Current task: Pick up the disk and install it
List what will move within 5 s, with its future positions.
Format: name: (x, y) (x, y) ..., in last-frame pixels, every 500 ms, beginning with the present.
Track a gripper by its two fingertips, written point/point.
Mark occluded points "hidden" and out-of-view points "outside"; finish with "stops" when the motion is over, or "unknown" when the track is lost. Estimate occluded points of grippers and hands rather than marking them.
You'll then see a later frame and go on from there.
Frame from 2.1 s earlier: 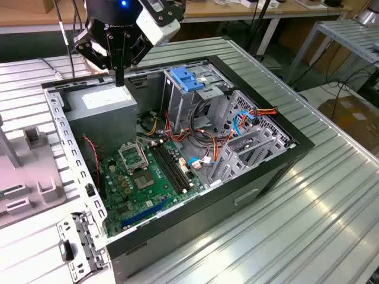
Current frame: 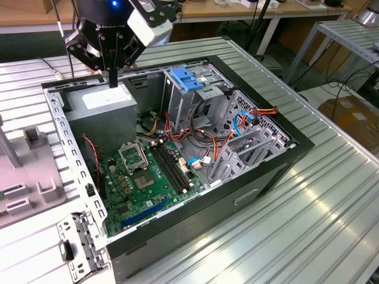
gripper: (114, 85)/(114, 86) (112, 86)/(112, 86) (111, 86)/(110, 86) (109, 87)/(108, 87) (107, 87)/(106, 87) (104, 88)/(104, 88) (101, 88)/(101, 88) (96, 89)/(95, 89) (94, 90)/(93, 90) (92, 90)/(92, 90) (90, 91)/(90, 91)

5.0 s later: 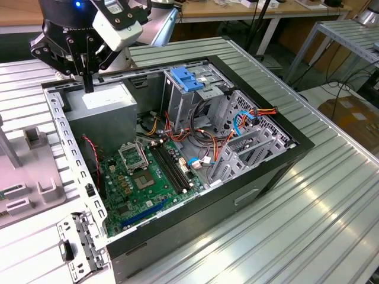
gripper: (90, 91)/(90, 91) (88, 91)/(87, 91) (86, 92)/(85, 92) (83, 92)/(82, 92) (79, 93)/(79, 93) (77, 93)/(77, 93) (73, 94)/(73, 94) (71, 95)/(70, 95) (68, 95)/(67, 95) (65, 96)/(65, 96) (62, 97)/(61, 97)

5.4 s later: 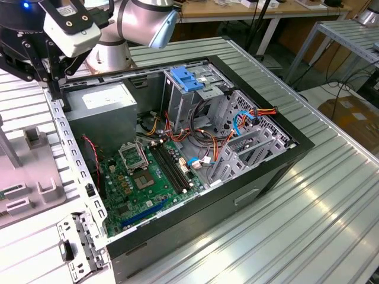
gripper: (59, 97)/(59, 97) (56, 98)/(56, 98) (53, 98)/(53, 99) (50, 99)/(49, 99) (47, 100)/(46, 100) (44, 100)/(44, 100) (41, 101)/(41, 101) (37, 102)/(37, 102) (34, 103)/(33, 103) (29, 104)/(29, 104) (26, 104)/(25, 104)

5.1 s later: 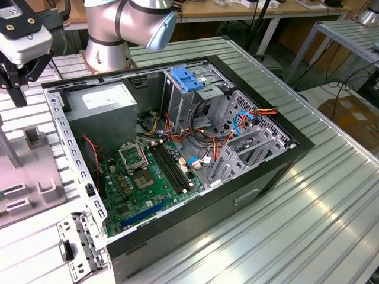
gripper: (24, 105)/(24, 105) (20, 106)/(20, 106) (16, 106)/(16, 107) (12, 107)/(11, 108) (7, 108)/(6, 109) (3, 109)/(2, 109) outside outside outside outside outside

